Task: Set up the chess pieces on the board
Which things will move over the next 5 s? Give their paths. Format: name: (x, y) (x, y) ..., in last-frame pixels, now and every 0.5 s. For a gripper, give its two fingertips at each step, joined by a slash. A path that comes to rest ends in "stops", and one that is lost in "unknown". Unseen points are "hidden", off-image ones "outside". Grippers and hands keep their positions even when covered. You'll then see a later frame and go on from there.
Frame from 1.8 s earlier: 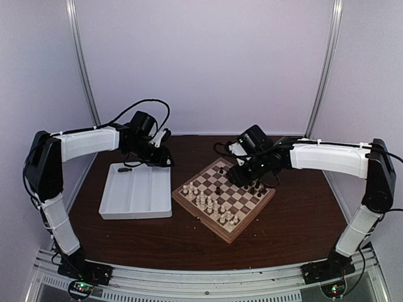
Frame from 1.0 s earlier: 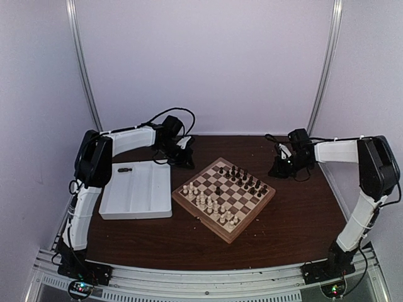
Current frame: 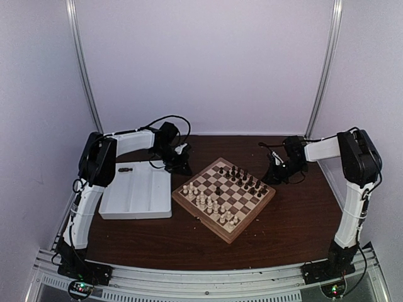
wooden chessboard: (224, 198) (225, 204) (229, 216) (230, 219) stops
white plastic tray: (137, 191) (139, 188) (143, 189) stops
dark chess rook: (218, 191) (218, 196) (223, 208) (224, 211) (224, 211) (224, 211) (224, 211) (224, 211) (224, 211) (224, 211) hidden
dark chess knight: (125, 170) (133, 166) (142, 164) stops
robot's left gripper: (192, 175)/(192, 175) (193, 184)/(193, 184) (200, 191)/(200, 191) (197, 175)/(201, 175) (165, 150)/(175, 152) (133, 166)/(152, 170) (128, 170)/(150, 172) (128, 170)/(149, 172) (128, 170)/(149, 171) (127, 170)/(148, 171) (125, 166)/(146, 167)
robot's right gripper: (262, 182)/(262, 182) (262, 190)/(262, 190) (266, 198)/(266, 198) (276, 182)/(277, 182) (250, 182)/(256, 179) (221, 207)/(229, 199) (223, 212)/(229, 206) (222, 210)/(225, 207) (222, 211)/(226, 207) (223, 211)/(225, 209) (224, 196)/(226, 194)

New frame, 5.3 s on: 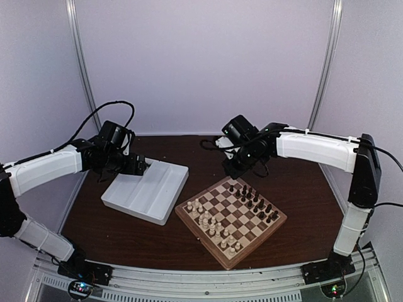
robot's left gripper: (124, 165)/(145, 167) (124, 166)/(146, 167) (125, 167)/(146, 169) (125, 166)/(146, 168) (125, 166)/(145, 168) (127, 169)/(138, 164) (137, 172)/(142, 168) (141, 168)/(144, 164) (142, 166)/(144, 163) (137, 170)/(142, 165) (139, 169)/(144, 163)
robot's right gripper: (228, 172)/(230, 170) (233, 170)/(236, 168) (233, 175)/(235, 173) (232, 178)/(235, 177) (230, 180)/(237, 176) (234, 151)/(242, 147) (239, 156)/(248, 152) stops

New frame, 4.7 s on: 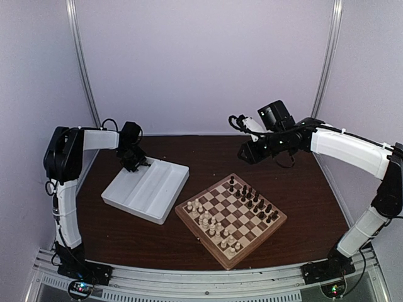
dark chess knight: (144, 164) (145, 164) (142, 165) (137, 167) (134, 164) (142, 170) (154, 177) (163, 178) (172, 178) (181, 174) (190, 170)
robot's left gripper: (138, 170)/(143, 164) (140, 167)/(145, 161) (140, 169)/(145, 163) (134, 170)/(137, 168) (135, 166)/(138, 165) (140, 172)/(143, 171) (155, 180)/(157, 179) (167, 176)/(169, 177) (172, 179)/(173, 180) stops
robot's right gripper: (239, 156)/(247, 152) (239, 157)/(247, 153) (240, 157)/(247, 153) (240, 157)/(247, 153) (239, 156)/(246, 152) (227, 161)/(234, 158) (194, 179)/(201, 177) (179, 168)/(187, 170) (175, 170)/(182, 172) (177, 170)/(178, 171) (179, 170)/(180, 170)

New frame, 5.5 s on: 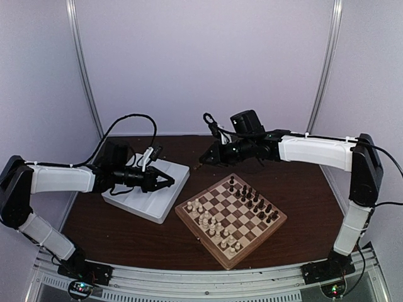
dark chess knight: (200, 165) (221, 167) (243, 169) (241, 175) (239, 180) (238, 183) (238, 184) (238, 184) hidden hidden hidden
robot's left gripper: (172, 180)/(173, 182) (169, 182)/(170, 184) (169, 181)/(170, 182) (169, 180)/(170, 181) (169, 178)/(171, 179) (169, 177)/(171, 178) (169, 178)/(171, 179) (169, 178)/(170, 179) (180, 171)/(183, 170) (201, 171)/(203, 168) (205, 167)/(206, 164)
robot's right gripper: (200, 161)/(201, 161) (231, 158)/(232, 158) (242, 165)/(243, 164) (241, 171)/(242, 171) (239, 176)/(240, 175) (238, 178)/(239, 178) (237, 180)/(240, 178) (237, 176)/(244, 172) (220, 171)/(229, 163) (209, 190)/(219, 170) (203, 182)/(213, 166)

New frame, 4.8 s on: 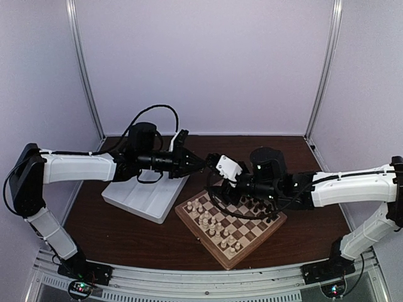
robot's left gripper: (204, 167)/(206, 164) (205, 168)/(206, 165) (205, 168)/(207, 165) (206, 170)/(208, 166) (193, 162)/(196, 154) (170, 145)/(176, 145) (163, 150)/(171, 162) (168, 143)/(173, 167) (183, 153)/(184, 178) (193, 149)/(193, 170) (197, 153)/(196, 165)
robot's right gripper: (205, 187)/(214, 170) (200, 177)/(209, 163) (201, 175)/(207, 167) (202, 173)/(207, 166) (205, 178)/(210, 171) (209, 180)/(213, 174) (213, 178)/(218, 172) (211, 168)/(215, 164) (205, 164)/(208, 164) (196, 159)/(198, 162) (194, 158)/(195, 161)

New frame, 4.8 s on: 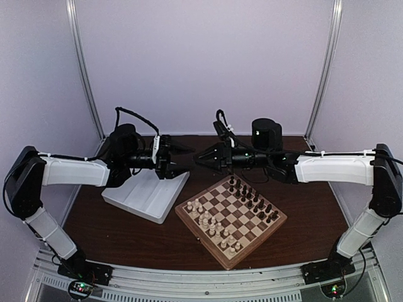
robot's left gripper: (195, 152)/(195, 168) (197, 155)/(197, 161) (198, 159)/(198, 164) (201, 172)/(201, 176) (203, 176)/(203, 180) (205, 178)/(205, 182) (205, 177)/(205, 181) (205, 176)/(205, 180) (205, 174)/(205, 185) (199, 172)/(201, 190) (194, 168)/(198, 186)
robot's right gripper: (194, 159)/(196, 162) (193, 157)/(195, 161) (194, 158)/(200, 165) (204, 168)/(210, 169) (202, 175)/(207, 176) (201, 176)/(205, 177) (201, 176)/(205, 177) (203, 176)/(204, 176) (208, 176)/(209, 177) (230, 173)/(232, 173) (240, 170)/(242, 170)

